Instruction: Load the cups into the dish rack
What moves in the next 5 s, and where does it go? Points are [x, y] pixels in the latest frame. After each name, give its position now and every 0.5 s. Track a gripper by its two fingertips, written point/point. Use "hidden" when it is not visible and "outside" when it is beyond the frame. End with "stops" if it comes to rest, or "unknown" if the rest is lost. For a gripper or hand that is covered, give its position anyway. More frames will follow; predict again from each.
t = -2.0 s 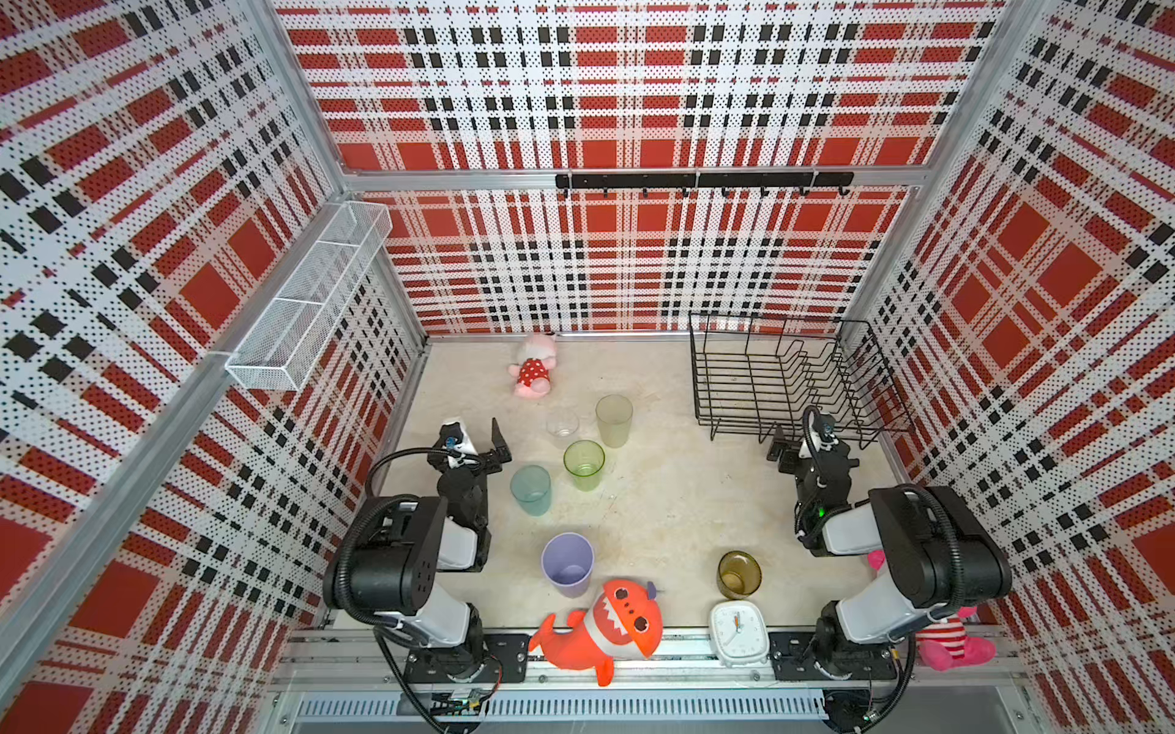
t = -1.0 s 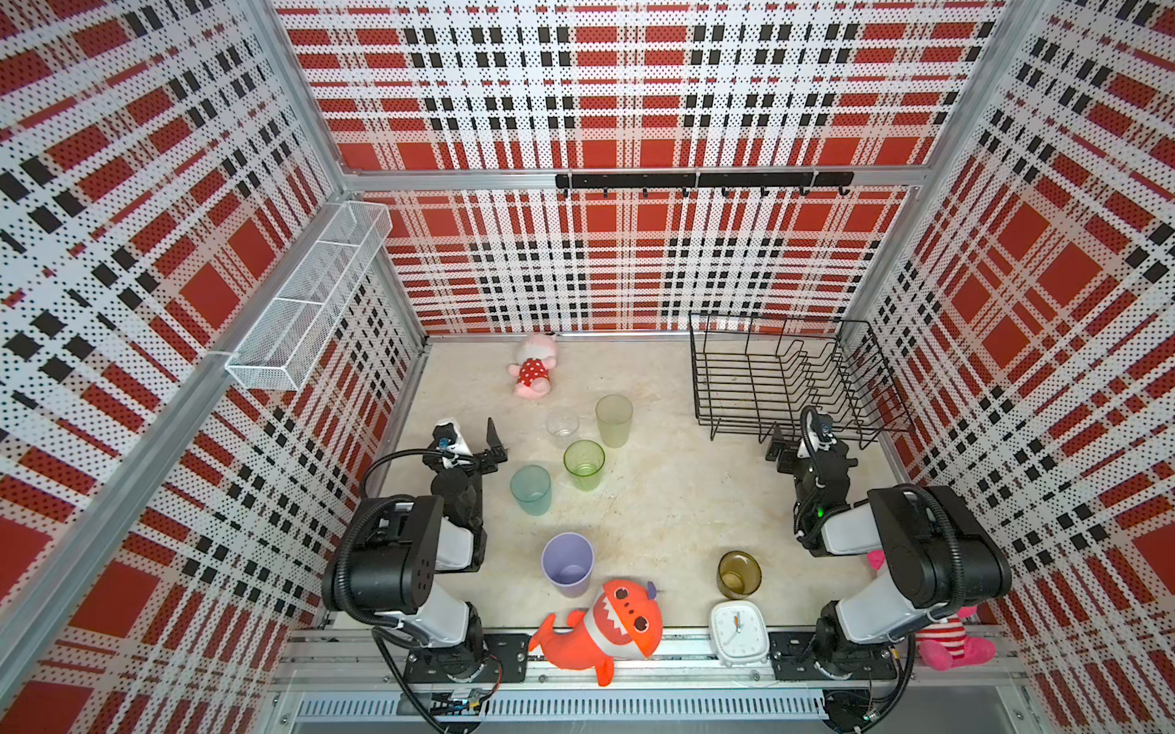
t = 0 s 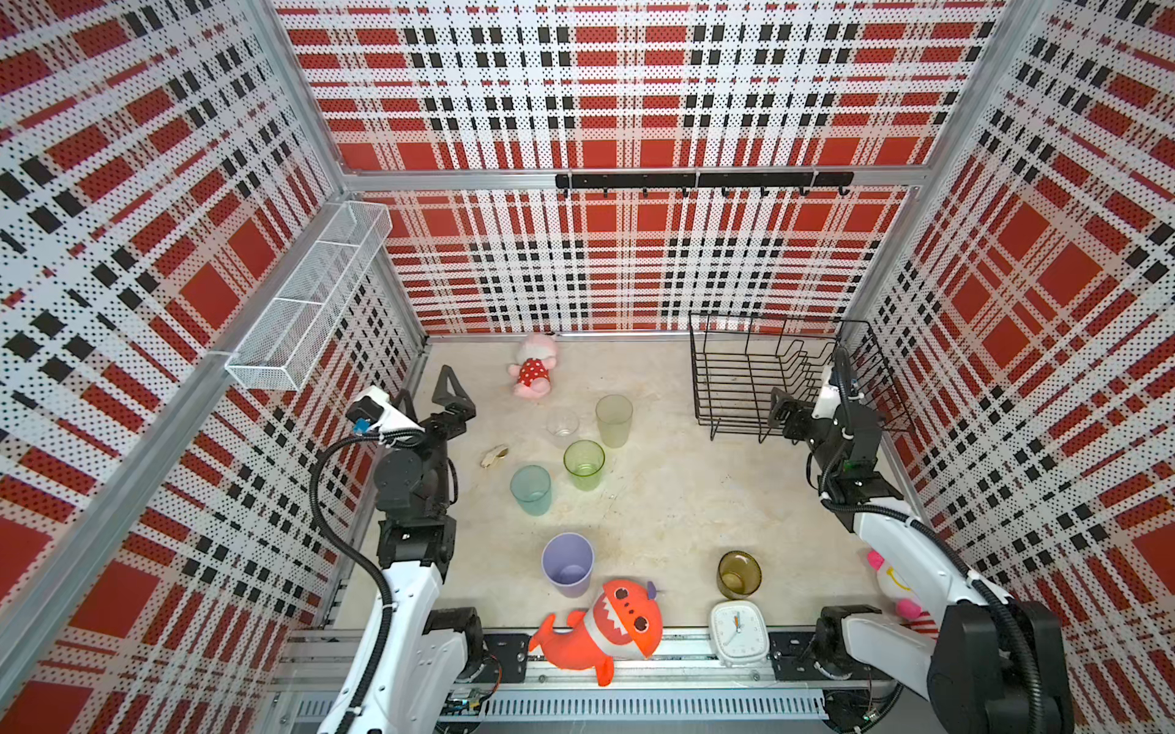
black wire dish rack: [793, 382] [793, 382] [793, 382] [793, 382] [773, 389] [753, 400] [739, 407] stops
robot's left gripper: [408, 390]/[449, 368] [500, 376]/[546, 373] [518, 384]/[569, 387] [508, 386]/[556, 384] [493, 388]/[542, 381] [471, 395]/[516, 379] [461, 401]/[504, 383] [462, 400]/[502, 384] [489, 458]/[525, 438] [492, 489]/[522, 469] [500, 494]/[518, 483]
robot's right gripper: [773, 390]/[819, 398] [722, 405]/[762, 406] [685, 401]/[723, 403] [660, 407]/[697, 406] [638, 424]/[671, 419] [620, 451]/[651, 441] [605, 478]/[638, 463] [637, 415]/[684, 399] [634, 409]/[681, 392] [640, 404]/[687, 387] [645, 413]/[691, 395]

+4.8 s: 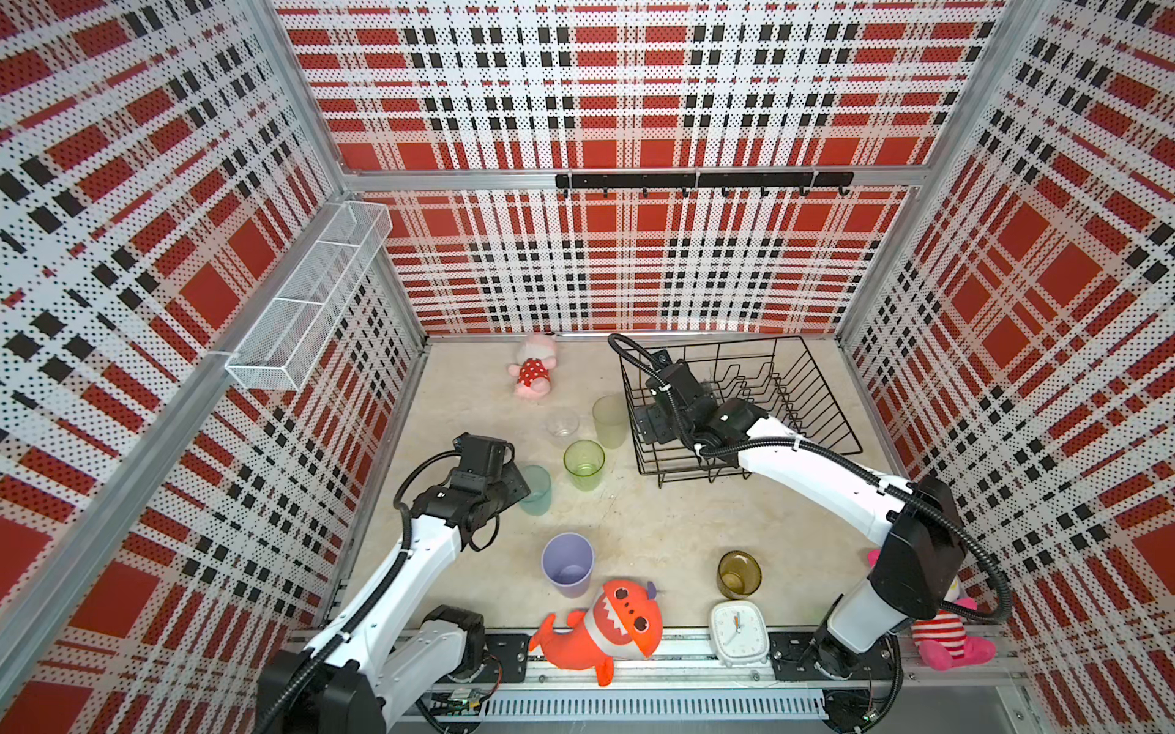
teal cup: [531, 488] [527, 486] [541, 454] [585, 411] [633, 401] [648, 397] [650, 399] [650, 401] [655, 401] [680, 391] [721, 373]
robot's left gripper: [496, 495]/[521, 479] [504, 496]/[518, 487] [512, 473]/[515, 472] [569, 406]/[571, 406] [627, 400]/[629, 402] [629, 389]/[631, 390] [631, 393]/[633, 395] [631, 395]/[633, 397] [625, 394]/[634, 402] [615, 396]/[633, 410] [593, 396]/[613, 407]
robot's right gripper: [645, 414]/[692, 396] [645, 413]/[692, 396] [655, 410]/[704, 397] [645, 391]/[687, 379] [642, 400]/[660, 399] [632, 407]/[636, 407] [630, 405]/[634, 406] [631, 405]/[634, 406] [636, 398]/[638, 400] [661, 382]/[665, 391] [713, 359]/[734, 367]

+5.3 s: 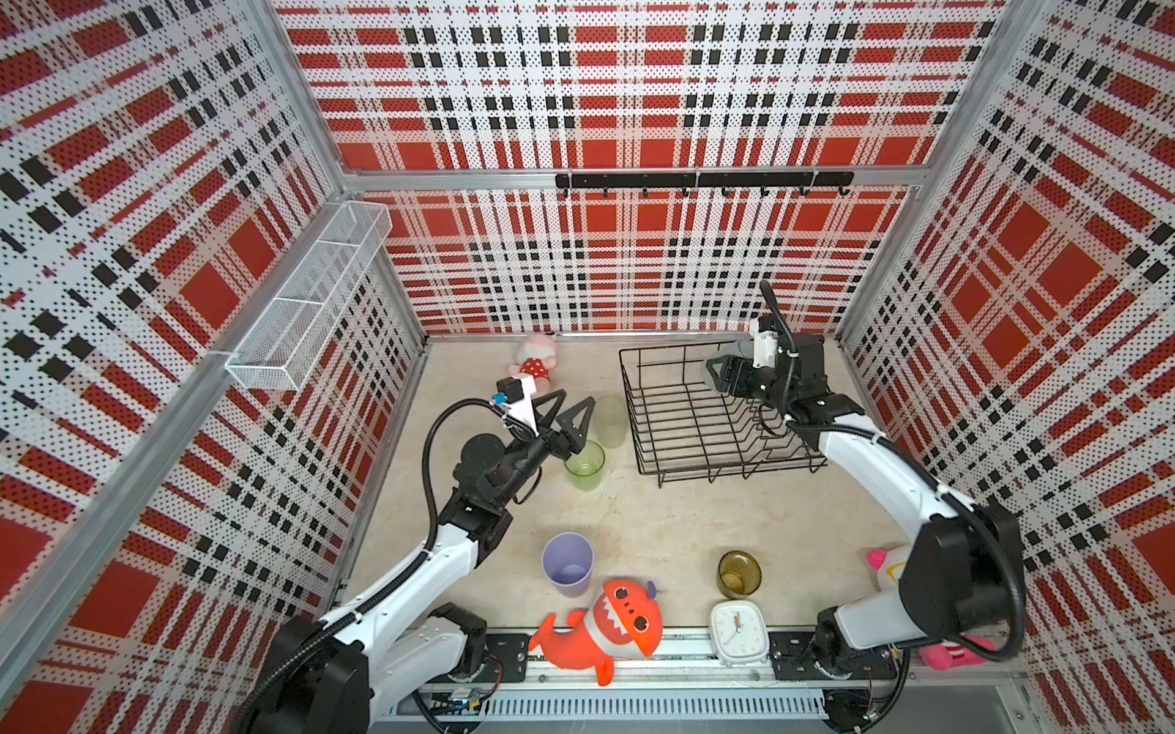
teal cup: [736, 367] [719, 375] [703, 382] stops
clear cup: hidden hidden [564, 428] [564, 428] [564, 428] [564, 428] [564, 428] [562, 428] [560, 428] [556, 414] [573, 375]
robot's left gripper: [564, 392]/[592, 400] [515, 399]/[547, 394] [506, 406]/[539, 398] [507, 409]/[544, 401] [521, 410]/[562, 405] [532, 417]/[573, 411] [526, 424]/[566, 417] [526, 433]/[556, 428] [542, 436]/[547, 435] [539, 427]/[542, 426] [565, 365]/[568, 364]
robot's right gripper: [711, 363]/[740, 367] [690, 376]/[720, 373] [687, 379]/[717, 373] [688, 383]/[719, 378] [690, 384]/[730, 378] [715, 362]/[760, 361] [719, 371]/[765, 370] [730, 370]/[775, 366] [732, 367]/[776, 363] [714, 375]/[754, 373] [693, 370]/[716, 372]

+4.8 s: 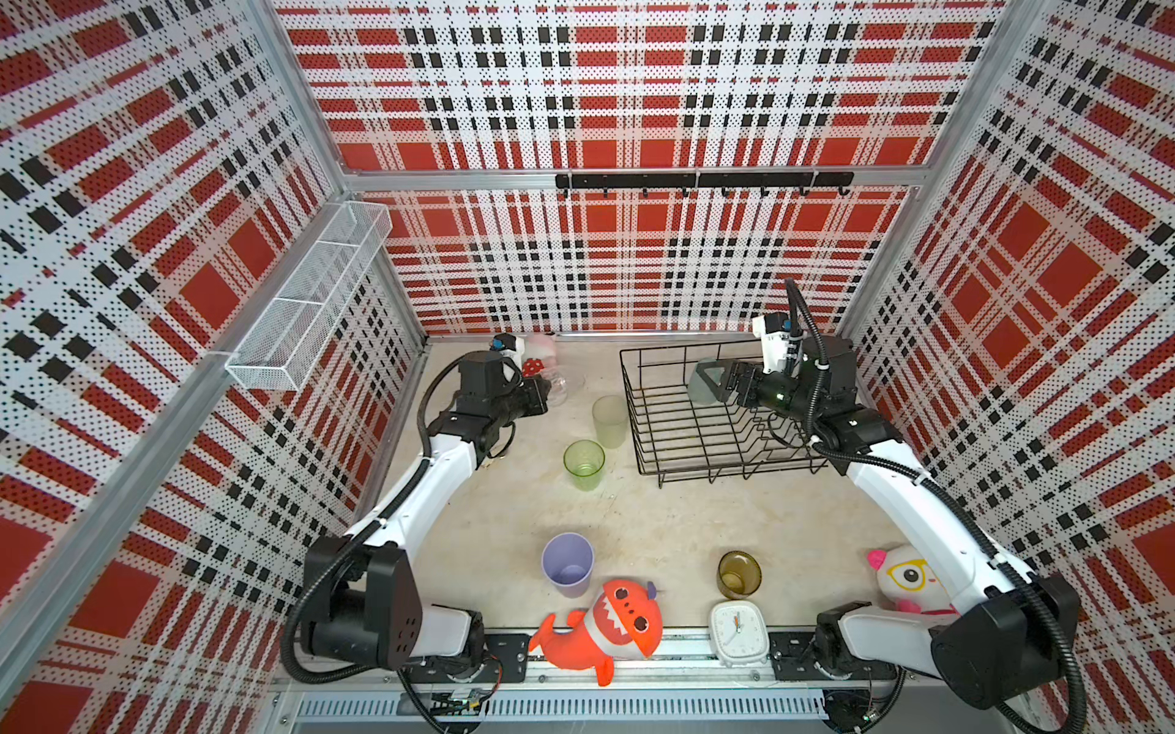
clear cup: [556, 387] [603, 365] [635, 382] [647, 394] [650, 400] [652, 404] [652, 404] [664, 402] [691, 399] [706, 404] [711, 411]
robot's left gripper: [549, 386]/[552, 385] [591, 359]/[593, 360] [622, 370]/[624, 372] [641, 384]/[643, 386] [646, 387]/[648, 390] [644, 384]/[646, 386] [633, 379]/[643, 391] [588, 375]/[607, 389] [525, 373]/[558, 379] [477, 391]/[524, 382] [459, 397]/[505, 385]
robot's right gripper: [700, 367]/[730, 369] [679, 375]/[688, 374] [652, 386]/[651, 384] [638, 397]/[634, 395] [637, 399]/[633, 397] [637, 400]/[633, 399] [636, 401]/[633, 400] [647, 389]/[652, 391] [671, 394]/[700, 393] [693, 408]/[724, 402] [702, 416]/[734, 411]

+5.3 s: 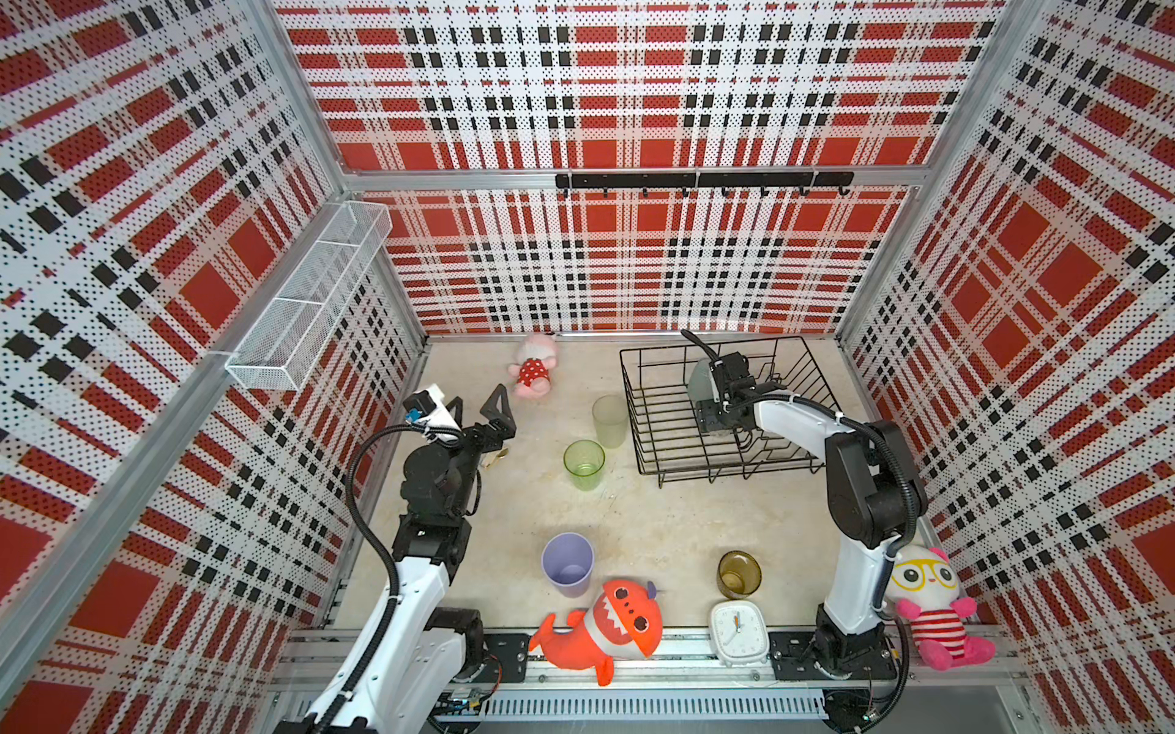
tall pale yellow cup: [610, 420] [610, 420] [610, 420] [610, 420] [608, 421] [602, 417] [602, 399] [619, 374] [646, 385] [657, 400] [656, 402]
robot's left gripper: [462, 399]/[504, 388] [507, 389]/[550, 386] [551, 392]/[590, 392] [566, 395]/[603, 394] [581, 415]/[608, 414] [584, 415]/[587, 415] [583, 395]/[586, 395] [600, 370]/[602, 371] [630, 374]/[631, 376] [643, 387]/[644, 389] [642, 387]/[644, 389]
robot's right gripper: [703, 418]/[735, 414] [700, 413]/[741, 407] [716, 390]/[762, 386] [734, 391]/[784, 391] [752, 390]/[805, 394] [753, 390]/[805, 395] [748, 388]/[799, 395] [706, 371]/[736, 370] [657, 395]/[668, 384] [651, 401]/[653, 389] [650, 400]/[650, 392]

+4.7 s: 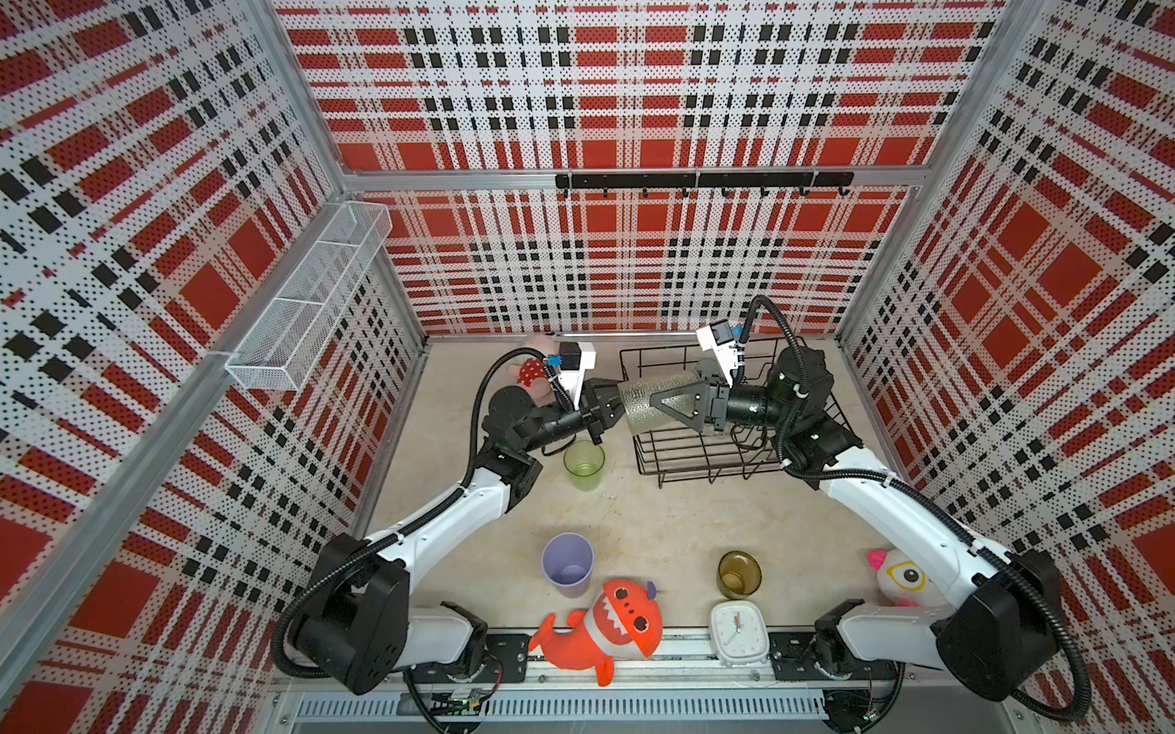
tall pale yellow cup: [657, 400] [655, 404] [687, 396] [709, 417] [721, 429] [726, 435] [729, 439] stops
robot's left gripper: [643, 386]/[644, 389] [638, 385]/[641, 390] [599, 376]/[614, 386] [549, 381]/[571, 380] [550, 414]/[574, 410] [549, 427]/[574, 421] [552, 438]/[579, 432] [555, 445]/[582, 438] [562, 446]/[590, 442] [568, 452]/[594, 449] [578, 455]/[581, 454]
robot's right gripper: [651, 401]/[652, 390] [649, 401]/[651, 393] [677, 385]/[690, 383] [700, 414]/[731, 409] [714, 426]/[747, 420] [715, 439]/[748, 433] [716, 444]/[749, 438] [715, 431]/[759, 424] [753, 395]/[806, 396] stops

